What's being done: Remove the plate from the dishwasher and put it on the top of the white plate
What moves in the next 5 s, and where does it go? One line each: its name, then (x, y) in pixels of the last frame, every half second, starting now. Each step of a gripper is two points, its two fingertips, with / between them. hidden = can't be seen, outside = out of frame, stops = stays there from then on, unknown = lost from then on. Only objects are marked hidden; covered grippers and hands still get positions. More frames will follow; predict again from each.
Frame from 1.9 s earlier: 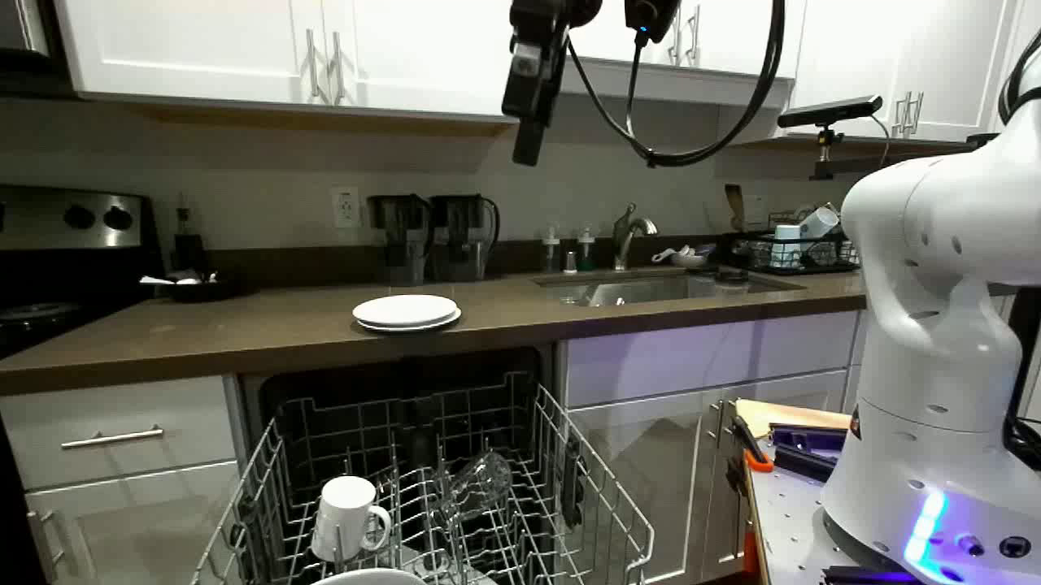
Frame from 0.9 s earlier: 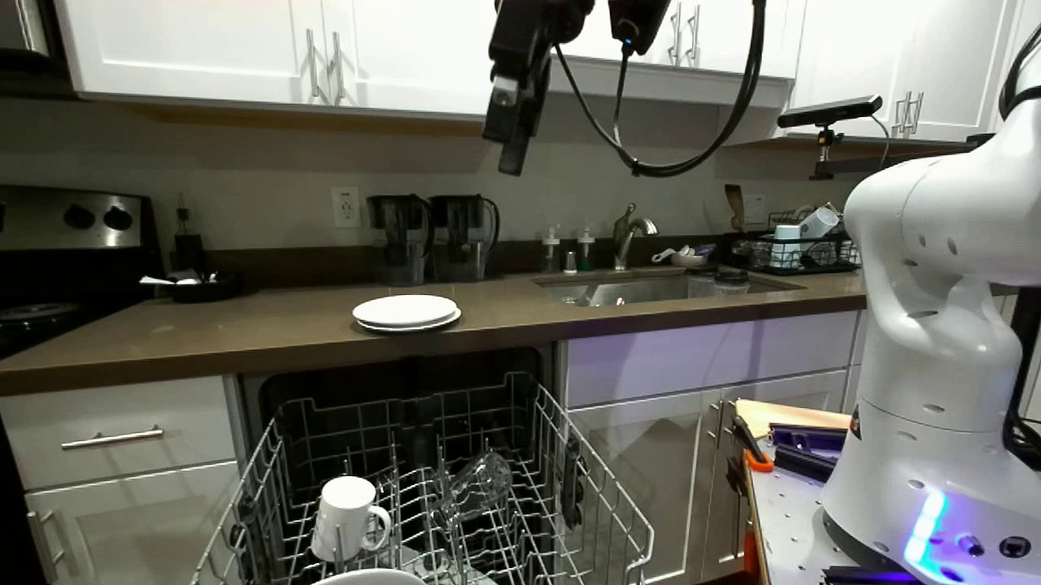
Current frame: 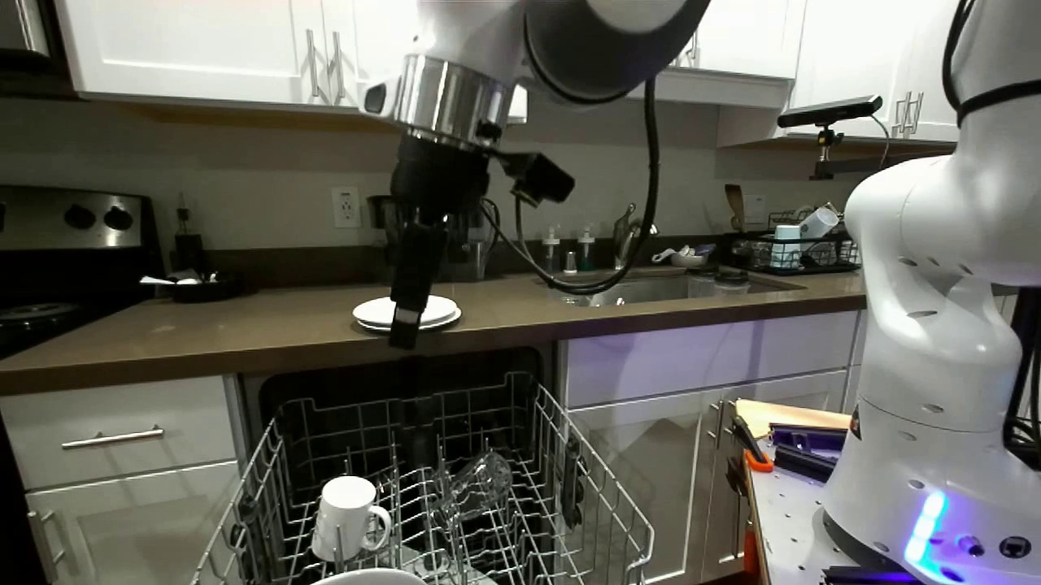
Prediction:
white plate: (369, 580) (369, 580) (369, 580) (369, 580) (369, 580) (369, 580) (370, 579) (370, 573) (355, 556) (346, 512) (342, 466)
gripper: (413, 312)/(401, 344) (375, 368)/(360, 410) (366, 383)/(350, 428) (365, 449)/(352, 505) (338, 529)/outside (329, 568)/outside outside outside (338, 529)/(336, 533) (334, 478)/(333, 481) (333, 438)/(332, 441)

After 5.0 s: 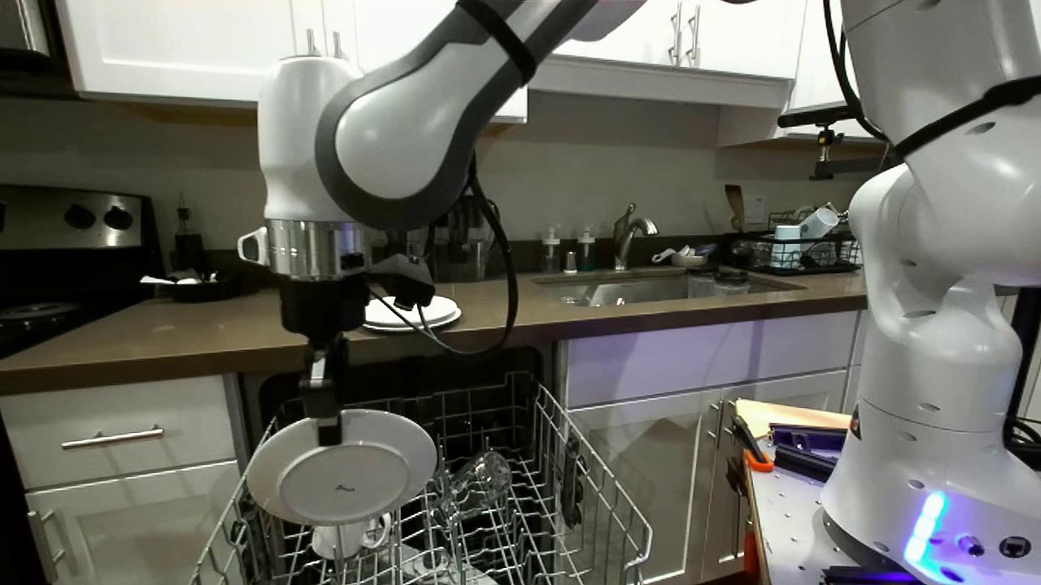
white plate: (342, 466) (329, 411) (321, 355) (337, 313) (355, 286) (367, 273) (378, 273) (386, 280) (395, 283) (400, 288) (401, 295)
gripper: (333, 438)/(332, 441) (323, 393)/(322, 397) (312, 337)/(311, 340) (329, 299)/(328, 303) (344, 272)/(342, 276) (352, 250)/(350, 254) (363, 268)/(362, 272) (367, 275)/(365, 278) (374, 277)/(372, 280) (386, 284)/(385, 287) (385, 289)/(384, 292)

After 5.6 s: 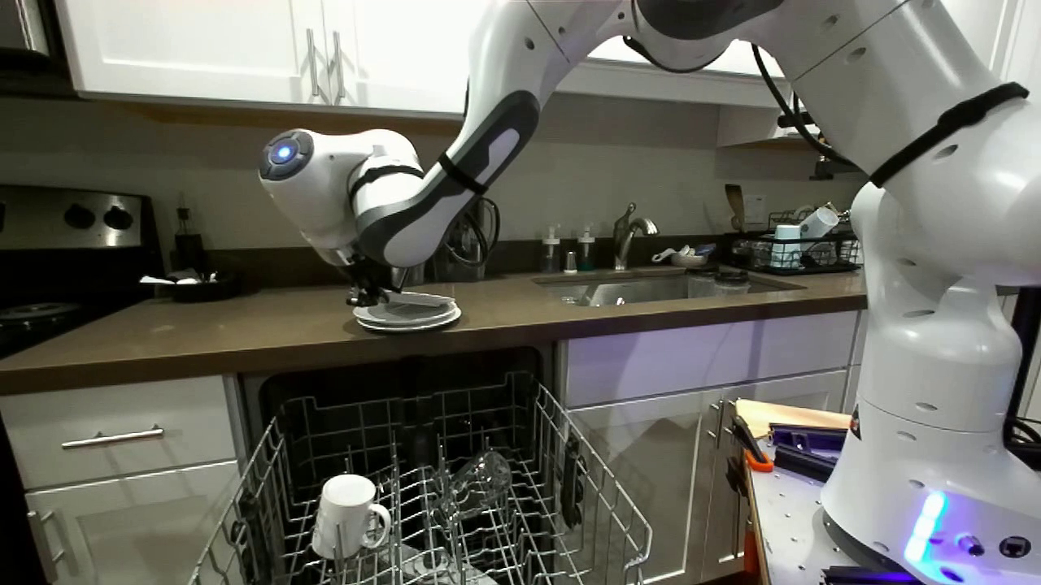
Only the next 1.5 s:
gripper: (388, 288)/(383, 299) (385, 304)/(377, 320) (387, 301)/(375, 321) (370, 282)/(340, 312)

